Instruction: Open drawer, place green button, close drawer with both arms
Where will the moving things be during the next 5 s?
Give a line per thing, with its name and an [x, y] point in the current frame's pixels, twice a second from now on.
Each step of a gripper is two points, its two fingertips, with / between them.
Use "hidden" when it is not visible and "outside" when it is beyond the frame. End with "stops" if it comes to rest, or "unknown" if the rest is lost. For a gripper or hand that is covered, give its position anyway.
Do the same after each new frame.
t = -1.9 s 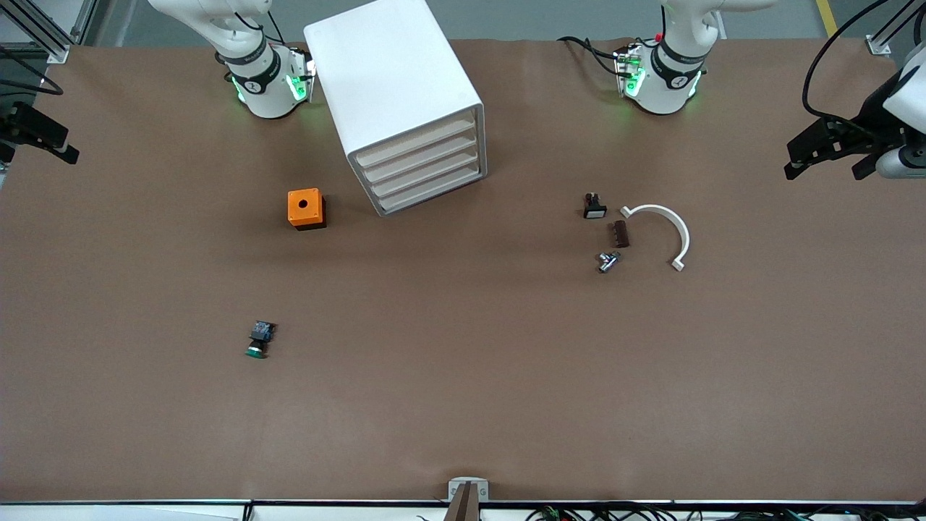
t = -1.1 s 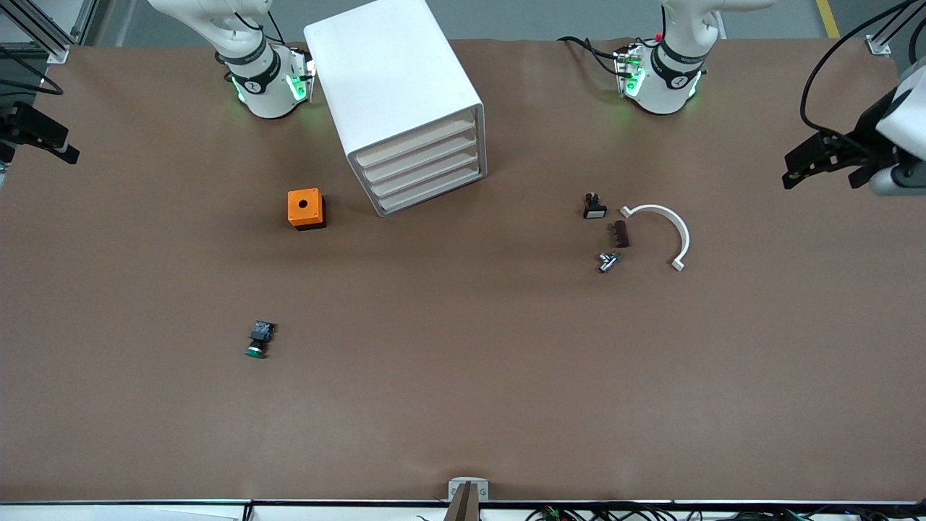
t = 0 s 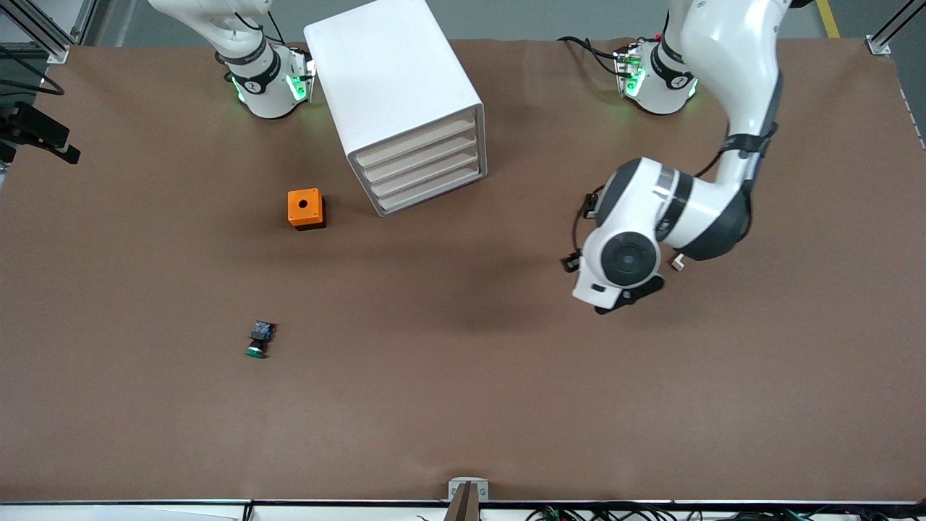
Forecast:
white drawer: [414, 155] [414, 155] [414, 155] [414, 155] [414, 155] [414, 155] [414, 155] [414, 156] [417, 163] [425, 182] [430, 192]
robot's left gripper: [578, 257]/[618, 238] [489, 227]/[519, 199] [460, 215]/[472, 179] [452, 193]/[457, 166] [452, 181]/[455, 161] [454, 167]/[456, 152] [454, 160]/[455, 152] [455, 156]/[455, 152] [461, 169]/[461, 165] [470, 198]/[470, 194] [476, 216]/[476, 210]
robot's right gripper: [16, 158]/[76, 159] [16, 158]/[76, 159] [25, 164]/[84, 166] [85, 231]/[135, 231] [118, 261]/[165, 267] [170, 302]/[213, 309] [211, 313]/[250, 321] [224, 322]/[261, 332] [233, 320]/[268, 332] stops

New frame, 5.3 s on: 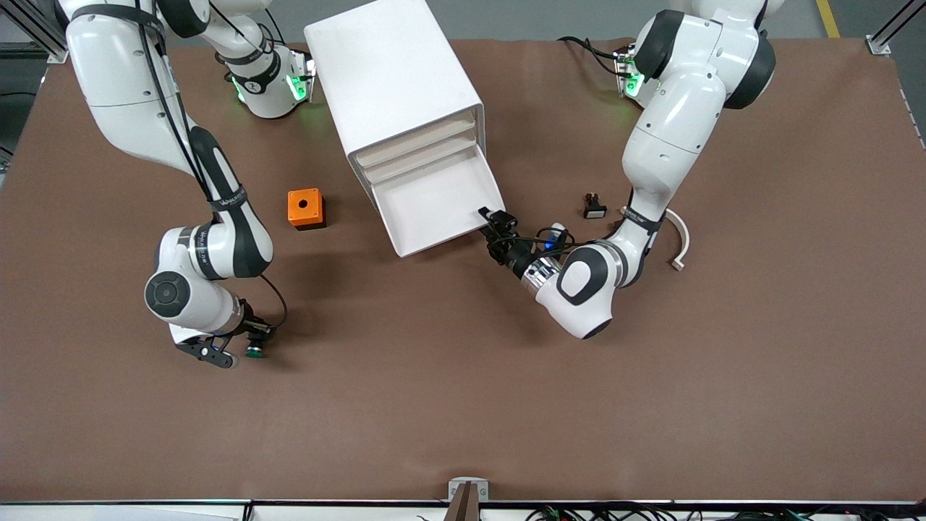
green push button: [259, 339] [273, 334] [287, 329] [344, 285] [412, 246] [430, 227] [440, 217] [445, 214] [446, 213] [447, 213] hidden
robot's left gripper: [479, 223]/[480, 210] [482, 245]/[492, 215] [495, 274]/[515, 241] [505, 293]/[531, 264] [516, 307]/[548, 284] [518, 318]/[554, 300] [512, 317]/[549, 300] [497, 313]/[530, 289] [486, 304]/[519, 281] [474, 294]/[508, 272] [457, 279]/[492, 261]
robot's right gripper: [248, 322]/[269, 331] [253, 325]/[268, 331] [288, 307]/[302, 317] [352, 263]/[365, 276] [419, 227]/[429, 241] [439, 208]/[448, 222] [447, 201]/[455, 214] [452, 194]/[461, 208] [442, 191]/[465, 219] [384, 206]/[416, 235] [301, 204]/[342, 229]

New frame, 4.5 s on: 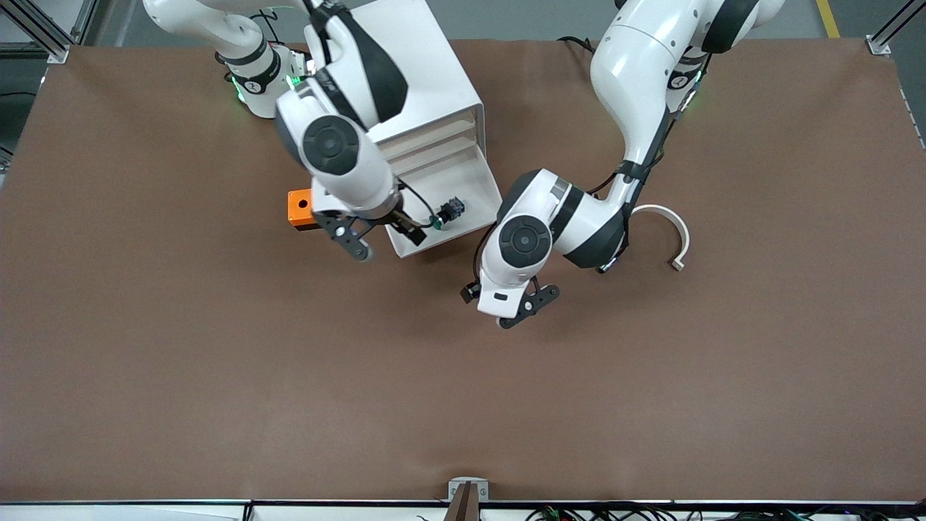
white drawer: [433, 197] [433, 197] [433, 197] [430, 190] [424, 176] [418, 164] [414, 157] stops
robot's left gripper: [474, 294]/[508, 272] [457, 279]/[492, 261] [440, 273]/[475, 259] [428, 255]/[463, 243] [424, 231]/[458, 216] [420, 211]/[452, 195] [410, 197]/[442, 181] [405, 190]/[438, 174] [406, 192]/[438, 176] [418, 220]/[455, 201] [545, 185]/[594, 183]
robot's right gripper: [384, 206]/[416, 235] [301, 204]/[342, 229] [193, 190]/[240, 207] [120, 190]/[172, 200] [89, 198]/[144, 202] [37, 187]/[95, 193] [15, 167]/[77, 174] [13, 160]/[74, 167] [26, 145]/[84, 152] stops

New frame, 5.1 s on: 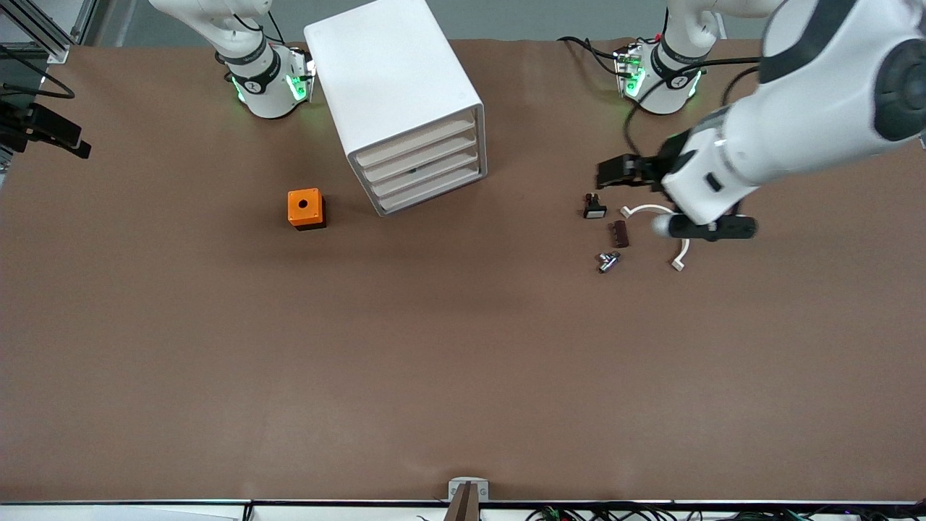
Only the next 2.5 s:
robot's left gripper: [601, 184]/[652, 186] [725, 208]/[778, 213] [768, 246]/[825, 248] [778, 242]/[839, 243] [789, 210]/[853, 211] [793, 202]/[857, 202]

